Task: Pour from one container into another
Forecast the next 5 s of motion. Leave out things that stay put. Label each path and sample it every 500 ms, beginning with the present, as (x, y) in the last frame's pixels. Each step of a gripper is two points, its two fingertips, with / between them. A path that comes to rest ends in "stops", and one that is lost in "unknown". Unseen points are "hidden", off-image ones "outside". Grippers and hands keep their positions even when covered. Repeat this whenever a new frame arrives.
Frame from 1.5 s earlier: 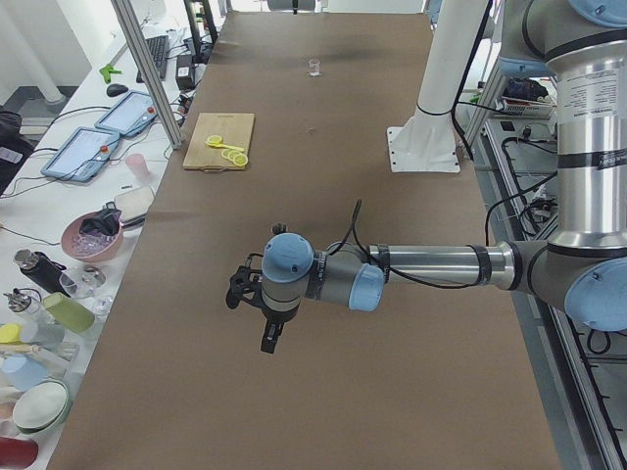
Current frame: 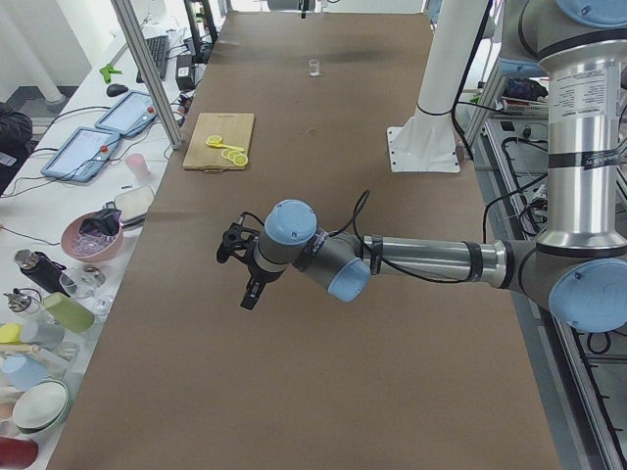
robot's left gripper: (247, 301)/(261, 270) (242, 269)/(256, 242) (244, 232)/(257, 209) (255, 214)/(267, 194) (263, 207)/(274, 188) (270, 223)/(279, 202) (279, 232)/(286, 210) (282, 223)/(288, 201) (282, 222)/(288, 201) (291, 234)/(296, 213) (295, 238)/(300, 216)
robot's right gripper: (304, 19)/(301, 12) (306, 30)/(301, 24) (309, 38)/(301, 32) (311, 37)/(302, 29) (310, 42)/(301, 35) (310, 48)/(302, 41) (311, 57)/(303, 50) (315, 66)/(307, 59) (316, 69)/(307, 61) (317, 67)/(308, 59) (319, 65)/(309, 58)

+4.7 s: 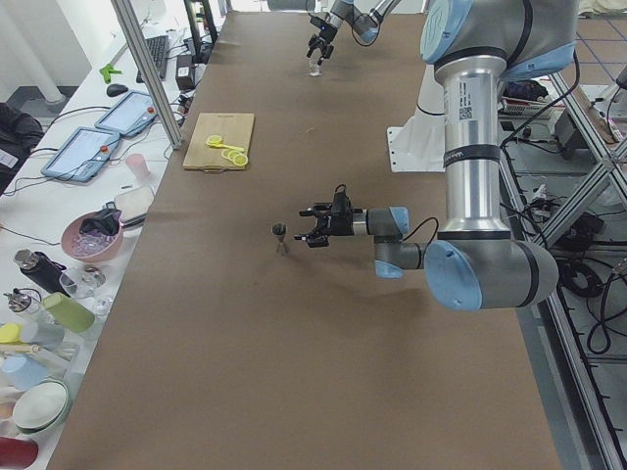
small clear glass cup: (315, 68) (315, 68) (315, 68) (315, 68) (315, 68) (315, 68) (315, 68) (314, 66) (312, 62) (304, 55) (295, 50)
robot's left gripper: (294, 236)/(299, 215) (295, 239)/(300, 217) (294, 241)/(299, 219) (292, 245)/(296, 222) (286, 245)/(290, 223) (279, 243)/(282, 221) (271, 245)/(273, 223) (270, 245)/(272, 224) (271, 249)/(273, 227) (271, 249)/(273, 230) (269, 243)/(270, 237)
robot's right gripper: (318, 66)/(309, 58) (319, 64)/(309, 57) (316, 68)/(306, 61) (316, 70)/(306, 63) (318, 73)/(309, 66) (318, 73)/(310, 67) (317, 73)/(310, 68) (316, 72)/(310, 68) (316, 71)/(310, 67) (306, 60)/(299, 56) (297, 56)/(290, 53)

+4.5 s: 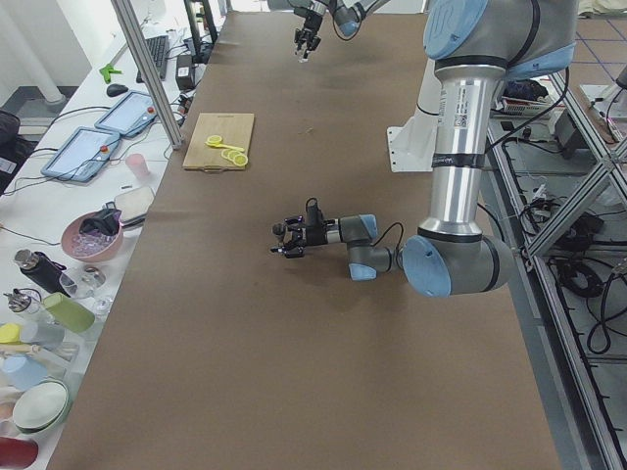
small clear glass cup: (303, 54) (294, 50) (288, 47) (285, 49) (283, 52) (282, 53) (280, 54) (279, 55) (280, 58) (282, 63) (283, 67)
metal jigger: (281, 239) (278, 238) (278, 233) (280, 215) (282, 194) (283, 172) (283, 151) (283, 130) hidden hidden hidden
robot's left gripper: (271, 249)/(273, 230) (269, 243)/(270, 237) (270, 240)/(270, 236) (271, 225)/(272, 220) (274, 202)/(276, 198) (276, 174)/(279, 171) (274, 147)/(277, 144) (276, 131)/(279, 130) (277, 122)/(281, 122) (278, 119)/(283, 119) (273, 121)/(277, 121)
robot's right gripper: (305, 59)/(298, 56) (297, 56)/(289, 53) (291, 52)/(282, 49) (292, 59)/(282, 56) (288, 60)/(278, 58) (287, 60)/(277, 57) (285, 61)/(275, 58) (284, 62)/(274, 59) (286, 66)/(275, 63) (287, 69)/(277, 67) (289, 74)/(278, 72)

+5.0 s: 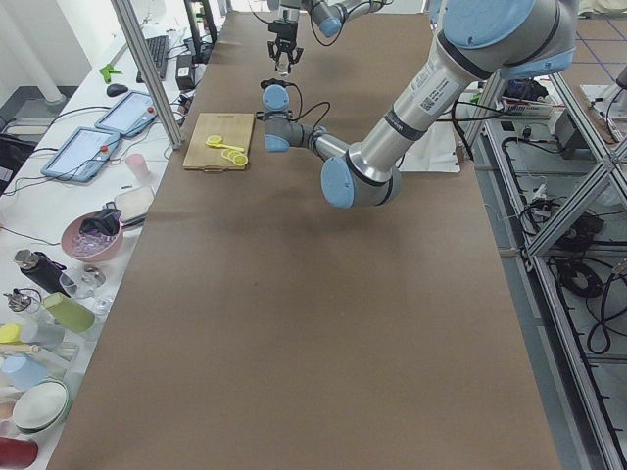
small clear glass cup: (283, 67) (285, 68) (286, 70) (287, 72) (289, 74) (291, 75) stops
robot's left gripper: (273, 121)/(277, 121) (273, 117)/(278, 117) (281, 109)/(286, 109) (288, 107)/(292, 107) (289, 112)/(293, 112) (290, 109)/(294, 109) stops
robot's right gripper: (289, 74)/(278, 71) (291, 78)/(280, 76) (291, 79)/(281, 77) (293, 81)/(282, 79) (295, 82)/(284, 80) (298, 85)/(287, 84) stops

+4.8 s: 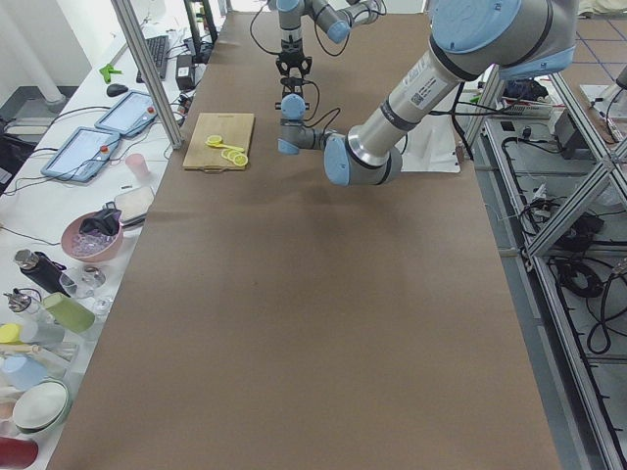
small clear glass cup: (295, 75) (293, 75) (292, 75) (290, 75) (291, 70) (292, 65) (291, 55) (291, 46) stops
metal jigger: hidden hidden hidden hidden hidden hidden hidden hidden hidden (289, 132) (295, 153)
robot's left gripper: (291, 107)/(295, 107) (291, 106)/(295, 106) (291, 106)/(295, 106) (291, 106)/(295, 106) (291, 106)/(295, 106) (290, 103)/(294, 103) (288, 97)/(292, 97) (283, 102)/(287, 102) (280, 116)/(284, 115) (282, 131)/(286, 130) (295, 155)/(299, 153)
robot's right gripper: (303, 84)/(292, 84) (299, 84)/(288, 84) (298, 85)/(287, 85) (298, 84)/(287, 85) (297, 79)/(286, 79) (299, 74)/(287, 72) (295, 60)/(284, 57) (296, 53)/(287, 49) (294, 48)/(286, 44) (293, 46)/(286, 41) (292, 43)/(286, 38)

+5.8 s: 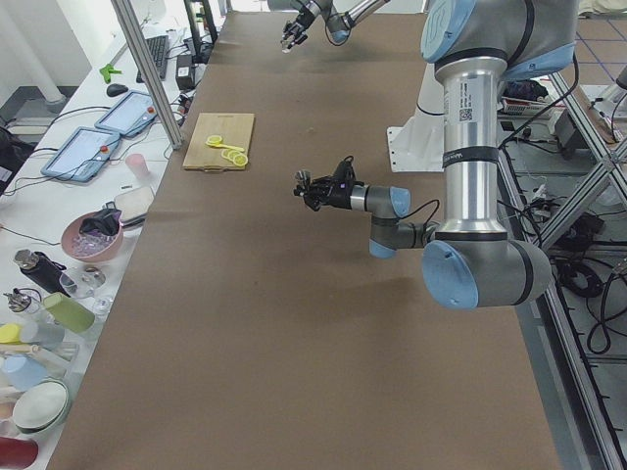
small clear glass cup: (286, 44) (290, 53) (294, 62) (295, 64) stops
metal jigger: (305, 185) (300, 199) (295, 213) (293, 216) (290, 220) (289, 222) (288, 223) (287, 223) (287, 224) stops
robot's left gripper: (294, 192)/(296, 189) (288, 211)/(289, 207) (286, 221)/(287, 217) (285, 229)/(286, 224) (282, 232)/(282, 228) (279, 230)/(280, 226) (278, 229)/(278, 225) (277, 229)/(278, 225) (277, 230)/(277, 225) (277, 230)/(278, 223) (279, 233)/(280, 217)
robot's right gripper: (288, 49)/(282, 44) (291, 57)/(286, 54) (295, 66)/(290, 63) (296, 68)/(291, 65) (297, 70)/(292, 67) (297, 71)/(292, 67) (297, 71)/(292, 67) (301, 70)/(290, 64) (302, 67)/(291, 61) (311, 57)/(300, 51) (319, 46)/(309, 41)

